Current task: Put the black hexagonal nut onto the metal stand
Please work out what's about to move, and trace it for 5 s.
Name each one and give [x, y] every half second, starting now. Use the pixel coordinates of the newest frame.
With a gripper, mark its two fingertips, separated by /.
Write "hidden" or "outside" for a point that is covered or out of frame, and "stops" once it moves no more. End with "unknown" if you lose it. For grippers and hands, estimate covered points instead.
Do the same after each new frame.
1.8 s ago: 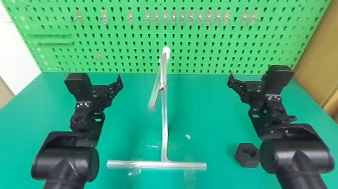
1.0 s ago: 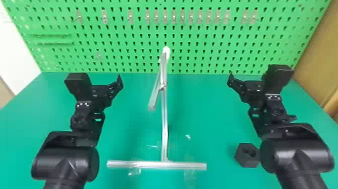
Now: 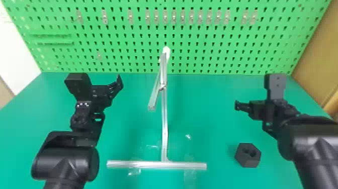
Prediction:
black hexagonal nut: [248, 155] [248, 155] [248, 155] [248, 155] [248, 155] [248, 155] [249, 155] [250, 154] [251, 154] [252, 129] [253, 102]
robot's right gripper: [237, 100]/[264, 100] [244, 123]/[270, 123] [246, 136]/[272, 137] [249, 144]/[275, 146] [247, 148]/[273, 150] [247, 149]/[272, 149] [250, 150]/[272, 151] [255, 150]/[262, 150] [255, 149]/[262, 149] [258, 129]/[265, 129] [257, 97]/[264, 96]

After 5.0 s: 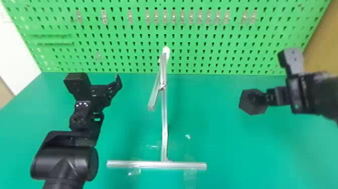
black hexagonal nut: [253, 102] [245, 75] [234, 53] [215, 46] [195, 40] [178, 35] [171, 38] [168, 43] [165, 49] [164, 57] [164, 67]
robot's right gripper: [257, 97]/[264, 96] [250, 65]/[257, 62] [235, 44]/[241, 41] [213, 39]/[218, 35] [190, 27]/[196, 23] [175, 28]/[180, 24] [168, 31]/[173, 27] [165, 37]/[170, 33] [163, 43]/[168, 39] [162, 45]/[167, 41] [162, 49]/[166, 45]

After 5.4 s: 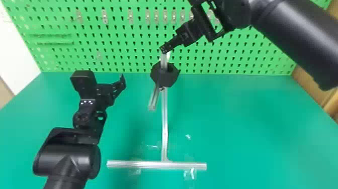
robot's left gripper: [95, 74]/[122, 75] [94, 74]/[122, 75] [94, 74]/[122, 75] [91, 75]/[119, 75] [86, 74]/[114, 74] [86, 75]/[114, 74] [86, 74]/[115, 73] [89, 74]/[117, 74] [92, 78]/[119, 77] stops
robot's right gripper: [160, 50]/[170, 43] [160, 49]/[177, 37] [161, 46]/[179, 34] [177, 9]/[198, 1] [202, 16]/[222, 14] [221, 44]/[243, 47] [228, 64]/[254, 66] [229, 76]/[258, 76] [236, 83]/[267, 85] stops

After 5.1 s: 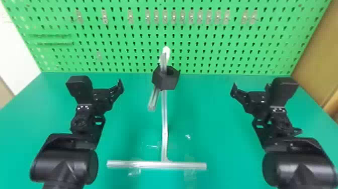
robot's left gripper: [93, 80]/[120, 79] [93, 79]/[120, 79] [93, 79]/[120, 78] [93, 78]/[120, 78] [93, 77]/[121, 76] [94, 77]/[121, 77] [94, 73]/[121, 73] [92, 64]/[120, 63] [94, 71]/[121, 71] stops
robot's right gripper: [236, 82]/[267, 83] [237, 82]/[267, 83] [237, 82]/[267, 83] [237, 82]/[265, 85] [234, 83]/[262, 84] [234, 82]/[263, 83] [237, 77]/[266, 77] [239, 66]/[270, 66] [237, 73]/[267, 73] stops

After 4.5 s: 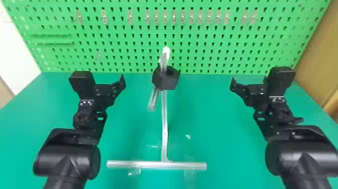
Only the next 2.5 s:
robot's right gripper: [235, 76]/[264, 76] [236, 75]/[266, 75] [238, 73]/[268, 73] [238, 74]/[268, 74] [241, 75]/[271, 75] [242, 75]/[272, 76]

